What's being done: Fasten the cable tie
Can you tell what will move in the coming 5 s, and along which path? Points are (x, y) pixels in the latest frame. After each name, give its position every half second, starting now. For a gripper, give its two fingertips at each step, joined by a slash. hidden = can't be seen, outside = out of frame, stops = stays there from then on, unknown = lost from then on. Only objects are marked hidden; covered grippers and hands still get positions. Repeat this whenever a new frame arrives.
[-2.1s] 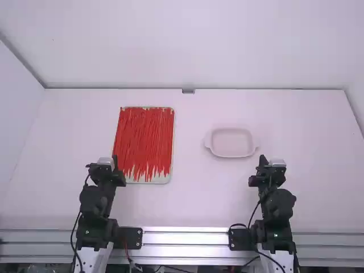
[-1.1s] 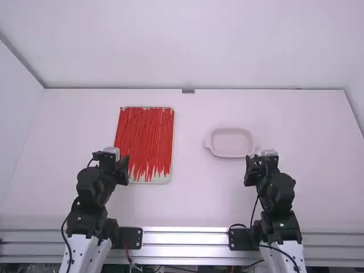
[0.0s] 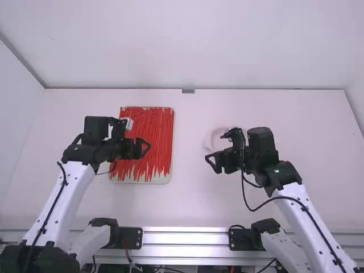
robot's left gripper: (132, 147)/(150, 147) (133, 142)/(153, 140) (127, 116)/(148, 112) (143, 112)/(160, 111) (155, 116)/(164, 116) (154, 116)/(163, 115) (154, 119)/(161, 119) (152, 124)/(157, 124) (152, 126)/(156, 125) (152, 125)/(156, 125) (152, 122)/(156, 122)
robot's right gripper: (205, 158)/(223, 151) (199, 157)/(218, 150) (202, 156)/(221, 149) (210, 151)/(231, 148) (204, 153)/(225, 150) (206, 153)/(226, 150) stops

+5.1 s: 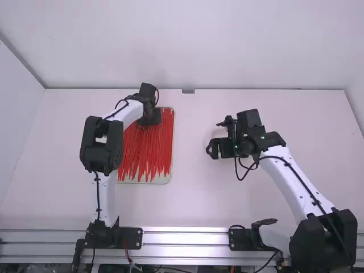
red cable tie: (150, 144) (150, 144) (150, 144) (150, 144) (150, 142) (151, 135) (145, 122) (133, 129) (129, 146) (148, 152) (168, 146)
robot's left gripper: (152, 122)/(157, 122) (153, 124)/(156, 124) (153, 124)/(156, 124) (153, 125)/(155, 124) (154, 124)/(155, 124) (152, 111)/(153, 111) (141, 84)/(142, 84) (119, 76)/(120, 75) (111, 106)/(113, 105) (135, 119)/(136, 119) (161, 105)/(162, 105)
robot's right gripper: (206, 150)/(227, 147) (206, 150)/(227, 147) (206, 150)/(227, 147) (206, 150)/(227, 147) (206, 150)/(227, 147) (206, 148)/(227, 146) (204, 145)/(225, 142) (200, 139)/(219, 135) (194, 136)/(211, 131) (184, 134)/(194, 124) (173, 140)/(179, 129)

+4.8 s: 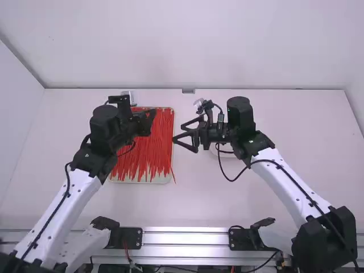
red cable tie: (166, 147) (172, 144) (178, 142) (184, 135) (190, 127) (194, 117) (195, 115) (194, 115) (194, 114) (185, 100) (176, 89)
robot's left gripper: (154, 112)/(155, 112) (167, 98)/(168, 98) (171, 100)/(172, 100) (171, 98)/(175, 98) (162, 85)/(175, 99) (184, 80)/(180, 102) (196, 86)/(193, 97) (196, 85)/(196, 88) (198, 88)/(198, 88) (186, 71)/(186, 71) (176, 50)/(176, 50)
robot's right gripper: (174, 139)/(181, 127) (173, 138)/(178, 130) (175, 135)/(177, 133) (177, 132)/(177, 132) (189, 122)/(189, 122) (193, 115)/(193, 115) (194, 113)/(194, 113) (193, 114)/(193, 114) (193, 113)/(193, 113) (194, 124)/(194, 99) (192, 129)/(194, 101)

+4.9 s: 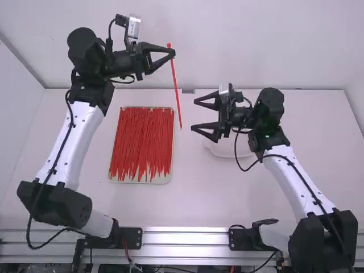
red cable tie: (176, 86) (180, 97) (180, 110) (180, 113) (180, 112) (180, 111) (180, 110) (180, 107) (182, 108) (180, 112) (181, 113)
robot's left gripper: (174, 53)/(174, 53) (177, 58)/(177, 58) (179, 70)/(179, 70) (181, 75)/(181, 75) (181, 75)/(181, 75) (180, 74)/(180, 74) (179, 74)/(179, 74) (179, 74)/(179, 74) (180, 82)/(180, 82) (183, 84)/(183, 84) (183, 98)/(183, 98)
robot's right gripper: (192, 127)/(194, 103) (192, 132)/(194, 99) (186, 142)/(184, 112) (182, 143)/(179, 122) (181, 134)/(181, 132) (181, 136)/(181, 134) (182, 137)/(181, 135) (181, 135)/(181, 135) (186, 128)/(186, 128) (181, 129)/(181, 129) (178, 125)/(178, 125)

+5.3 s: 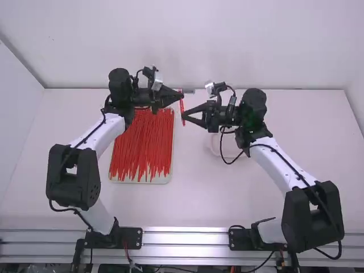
red cable tie: (183, 110) (182, 108) (182, 106) (183, 106) (183, 107) (184, 108) (185, 109) (187, 115) (189, 123) stops
robot's left gripper: (183, 96)/(183, 96) (183, 90)/(183, 90) (184, 93)/(184, 93) (187, 94)/(187, 94) (186, 95)/(186, 95) (188, 100)/(188, 100) (188, 101)/(188, 101) (190, 107)/(190, 107) (194, 119)/(194, 119) stops
robot's right gripper: (182, 116)/(182, 116) (181, 112)/(181, 112) (181, 111)/(181, 111) (181, 110)/(181, 110) (182, 109)/(182, 109) (183, 106)/(183, 106) (184, 105)/(184, 105) (186, 106)/(186, 106) (195, 98)/(195, 101) (194, 103)/(194, 106) (194, 102)/(194, 104)

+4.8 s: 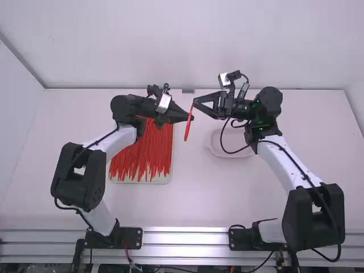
red cable tie: (188, 123) (189, 122) (191, 120) (193, 121) (193, 121) (193, 121) (193, 123) (195, 125) (195, 127) (196, 121) (198, 100)
robot's left gripper: (193, 118)/(193, 118) (194, 116)/(194, 116) (195, 114)/(195, 114) (198, 115)/(198, 115) (198, 114)/(198, 114) (198, 115)/(198, 115) (198, 119)/(198, 119) (198, 126)/(198, 126) (195, 136)/(195, 136) (197, 129)/(197, 129) (198, 114)/(198, 114)
robot's right gripper: (194, 101)/(194, 104) (194, 104)/(194, 105) (194, 104)/(193, 106) (193, 105)/(193, 105) (193, 105)/(193, 105) (194, 105)/(194, 105) (194, 107)/(194, 107) (198, 103)/(198, 103) (198, 104)/(198, 104) (199, 101)/(198, 102) (201, 104)/(199, 104)

